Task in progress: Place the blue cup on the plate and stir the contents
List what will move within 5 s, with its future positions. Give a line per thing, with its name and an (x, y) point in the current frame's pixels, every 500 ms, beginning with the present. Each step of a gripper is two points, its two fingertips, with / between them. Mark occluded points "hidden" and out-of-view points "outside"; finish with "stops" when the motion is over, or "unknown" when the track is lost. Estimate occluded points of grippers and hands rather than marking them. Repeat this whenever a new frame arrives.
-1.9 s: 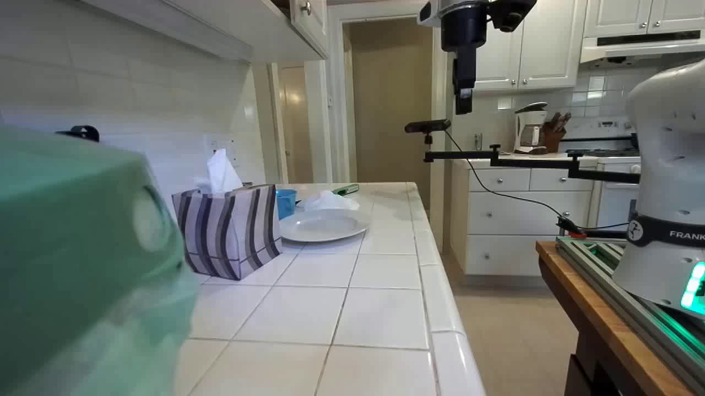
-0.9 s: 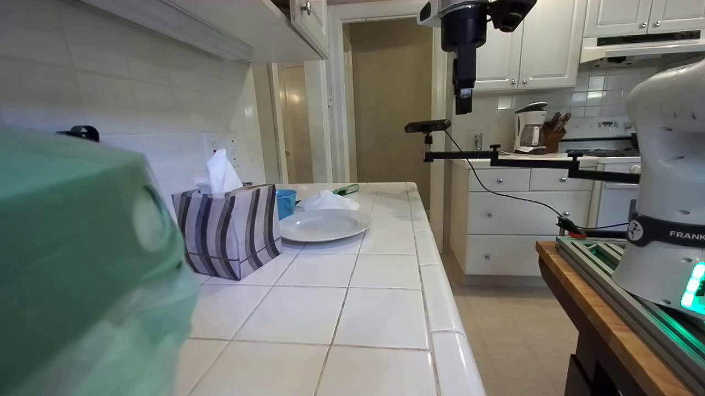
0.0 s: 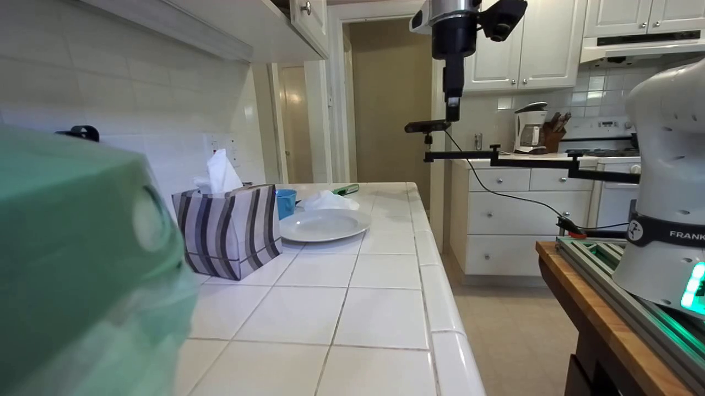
gripper: (449, 122)/(451, 123) (416, 142)/(409, 145) (386, 159)/(371, 163) (357, 160)/(337, 165) (351, 161)/(330, 166) (342, 168)/(320, 173) (328, 181)/(305, 187) (315, 185)/(291, 190) (308, 191)/(281, 196) (305, 194)/(276, 199) (297, 198)/(277, 202)

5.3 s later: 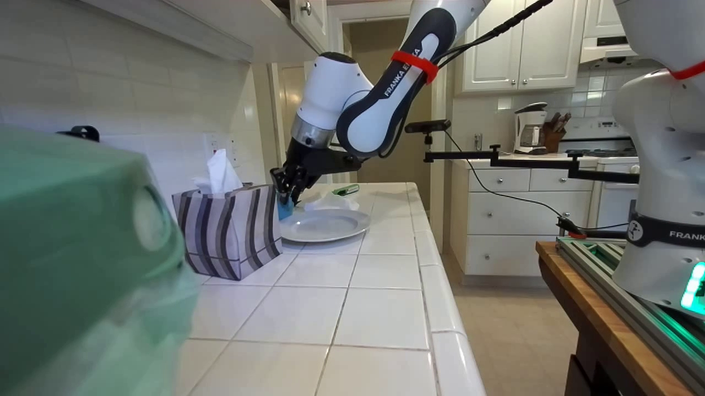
blue two-handled cup: (277, 205) (274, 202) (273, 196) (280, 190) (298, 193) (315, 200) (318, 202) (318, 207) (318, 213) stops
thin stirring stick: hidden hidden (254, 180) (261, 178) (277, 181) (291, 187) (294, 190) (294, 194) stops
gripper: (292, 199)/(282, 201) (288, 201)/(284, 202) (286, 190)/(282, 190) (296, 185)/(292, 185) (322, 189)/(319, 189) (339, 188)/(336, 189) (345, 194)/(342, 195) (344, 199)/(342, 200) (344, 207)/(342, 208) (347, 200)/(337, 207) (342, 167)/(326, 170)

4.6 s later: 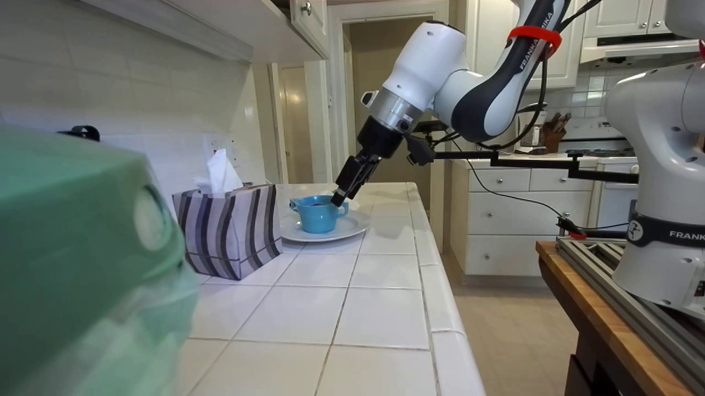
gripper: (347, 197)/(335, 204) (341, 164)/(326, 167) (334, 162)/(318, 165) (332, 164)/(316, 168) (309, 177)/(294, 185) (292, 172)/(280, 183) (284, 178)/(277, 192) (283, 188)/(280, 203) (291, 178)/(289, 191) stops

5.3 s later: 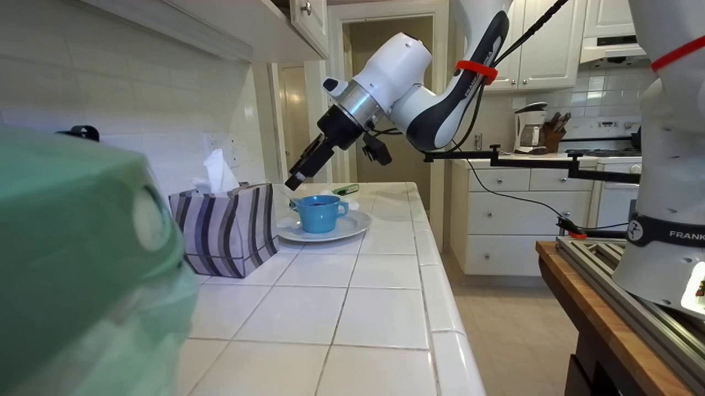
thin stirring stick: (295, 199) (295, 199) (295, 199) (295, 199) (295, 199) (293, 194) (291, 188) (288, 176) (285, 139) (283, 127) (294, 165)
gripper: (292, 175)/(290, 188) (292, 175)/(290, 188) (291, 182)/(290, 197) (290, 179)/(290, 195) (284, 189)/(284, 197) (280, 195)/(281, 203) (277, 196)/(277, 198) (275, 176)/(275, 178) (276, 136)/(276, 137) (273, 122)/(272, 122) (285, 166)/(284, 167)

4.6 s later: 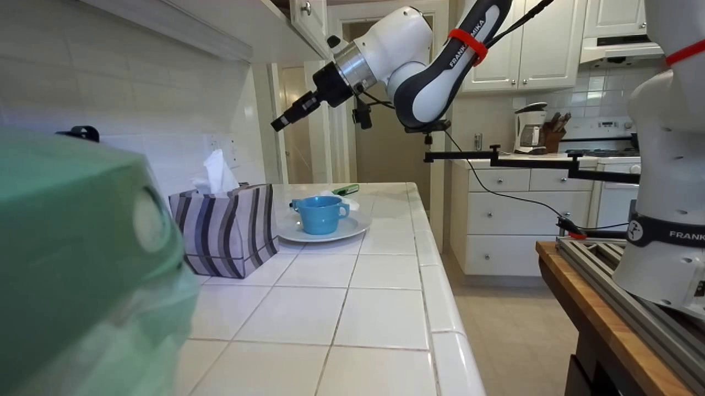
blue two-handled cup: (319, 215) (325, 215) (330, 216) (332, 216) (332, 216) (335, 212) stops
thin stirring stick: (284, 130) (297, 173) (305, 194) (309, 191) (311, 187) (318, 184) (314, 183) (308, 186) (305, 190) (319, 188) (314, 181)
gripper: (275, 127)/(274, 127) (287, 175)/(287, 176) (297, 193)/(296, 195) (301, 189)/(301, 190) (304, 187)/(304, 188) (311, 184)/(311, 185) (309, 182)/(309, 184) (295, 183)/(295, 184) (298, 191)/(298, 192) (313, 188)/(313, 189) (310, 182)/(310, 183)

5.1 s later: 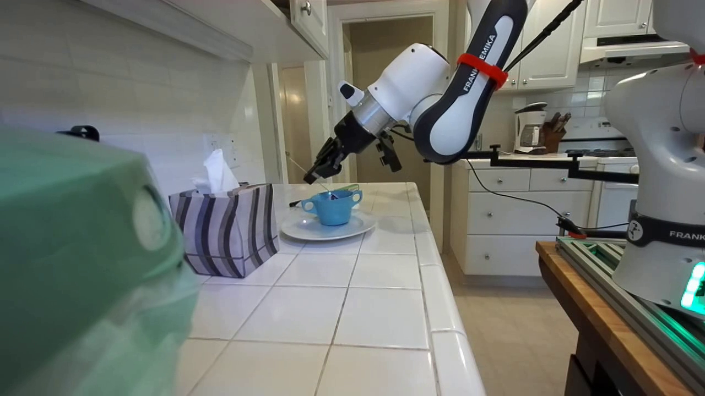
thin stirring stick: (313, 179) (295, 179) (285, 182) (292, 186) (307, 184) (317, 181) (312, 175) (304, 174) (302, 177) (303, 182) (306, 188)
gripper: (307, 179)/(307, 181) (285, 176)/(285, 178) (273, 179)/(273, 181) (282, 188)/(282, 190) (299, 187)/(299, 188) (313, 181)/(313, 182) (307, 171)/(307, 173) (291, 172)/(291, 173) (288, 173)/(288, 174) (296, 183)/(296, 184) (301, 184)/(301, 187)

